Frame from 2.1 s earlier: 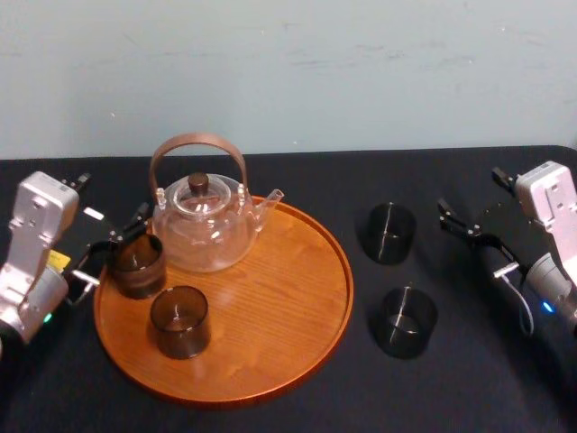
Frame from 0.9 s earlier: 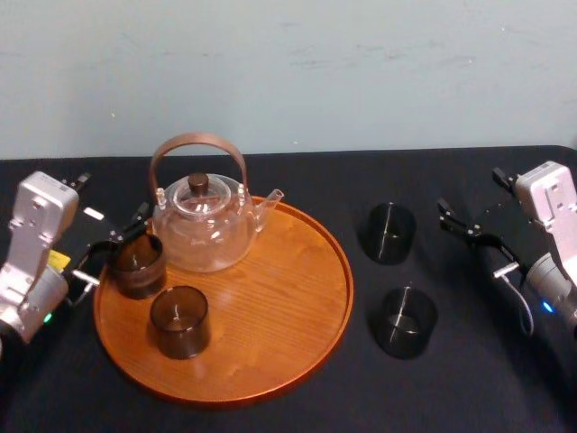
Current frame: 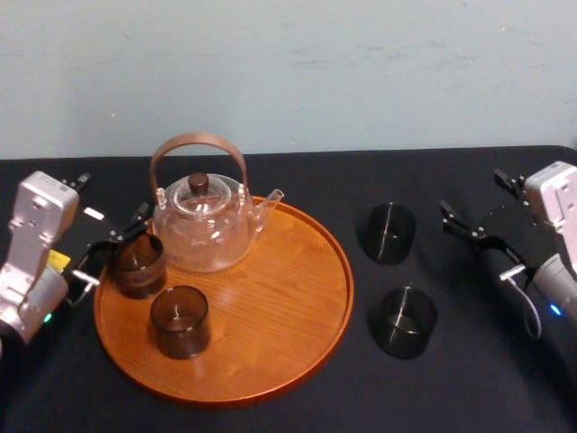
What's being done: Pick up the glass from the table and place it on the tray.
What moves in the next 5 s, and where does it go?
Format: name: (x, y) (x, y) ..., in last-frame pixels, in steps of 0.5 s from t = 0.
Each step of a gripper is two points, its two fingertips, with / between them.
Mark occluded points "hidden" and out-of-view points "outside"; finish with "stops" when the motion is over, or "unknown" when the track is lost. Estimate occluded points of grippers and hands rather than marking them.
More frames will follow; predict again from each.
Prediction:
robot's right gripper: (446, 201)/(497, 175) (462, 223)/(513, 194) (467, 267)/(514, 236) (463, 314)/(503, 275) (449, 345)/(482, 299) (430, 352)/(462, 304) (413, 348)/(444, 306) (404, 343)/(436, 306) (393, 335)/(425, 299) (387, 330)/(418, 295) (385, 331)/(416, 295)

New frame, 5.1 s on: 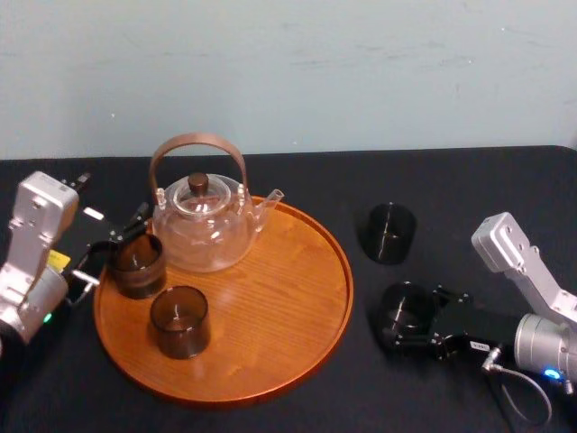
smoky glass cup: (404, 317) (406, 312) (408, 305) (369, 301) (331, 297) (298, 296) (293, 309) (287, 322) stops
robot's right gripper: (385, 330)/(416, 295) (386, 328)/(414, 296) (388, 319)/(415, 285) (369, 292)/(394, 256) (315, 295)/(338, 255) (277, 315)/(298, 274) (269, 334)/(288, 294) (269, 341)/(289, 302) (269, 342)/(289, 302) (270, 344)/(292, 301) (276, 344)/(297, 300)

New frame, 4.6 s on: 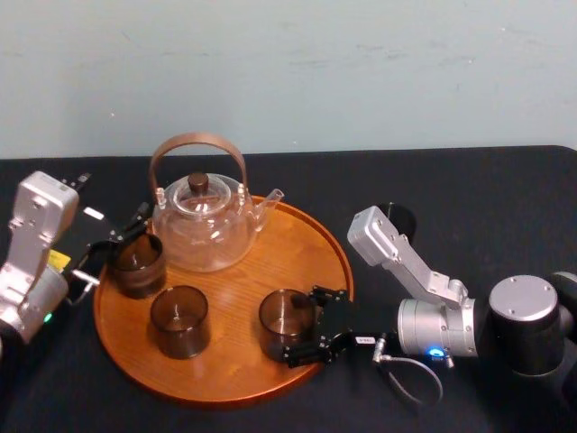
robot's right gripper: (270, 344)/(292, 301) (280, 345)/(301, 301) (315, 355)/(336, 311) (354, 327)/(376, 283) (395, 266)/(430, 238) (411, 245)/(450, 224) (393, 243)/(431, 222) (375, 242)/(412, 222) (362, 240)/(399, 220) stops

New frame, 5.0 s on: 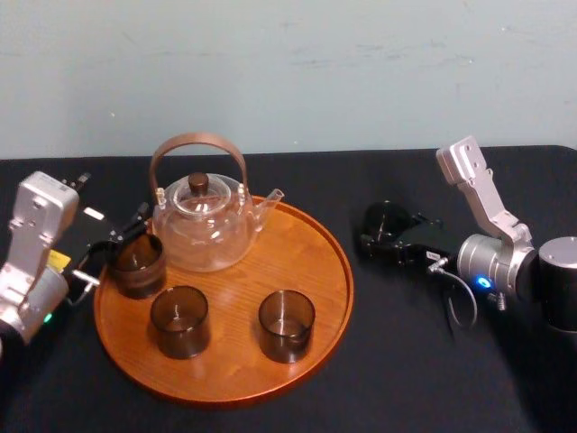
smoky glass cup: (385, 231) (387, 229) (385, 201) (344, 208) (307, 219) (298, 239) (297, 253) stops
robot's right gripper: (364, 237)/(397, 219) (365, 235)/(399, 217) (364, 209)/(397, 187) (324, 208)/(356, 183) (285, 230)/(314, 203) (274, 254)/(302, 226) (276, 264)/(304, 237) (278, 266)/(305, 240) (278, 270)/(308, 241) (278, 269)/(308, 240) (298, 274)/(326, 243)

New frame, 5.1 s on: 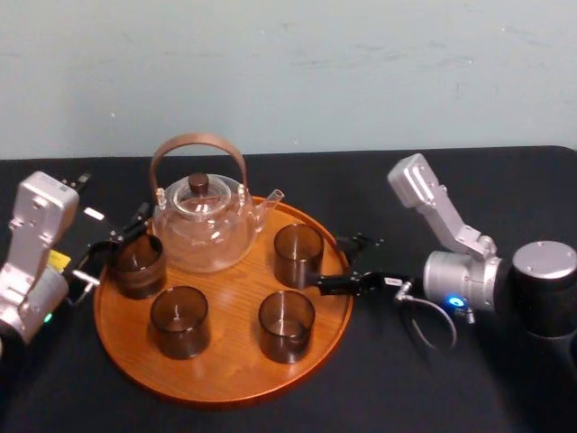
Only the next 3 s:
robot's right gripper: (306, 273)/(335, 243) (345, 252)/(376, 222) (402, 198)/(444, 181) (430, 198)/(475, 187) stops

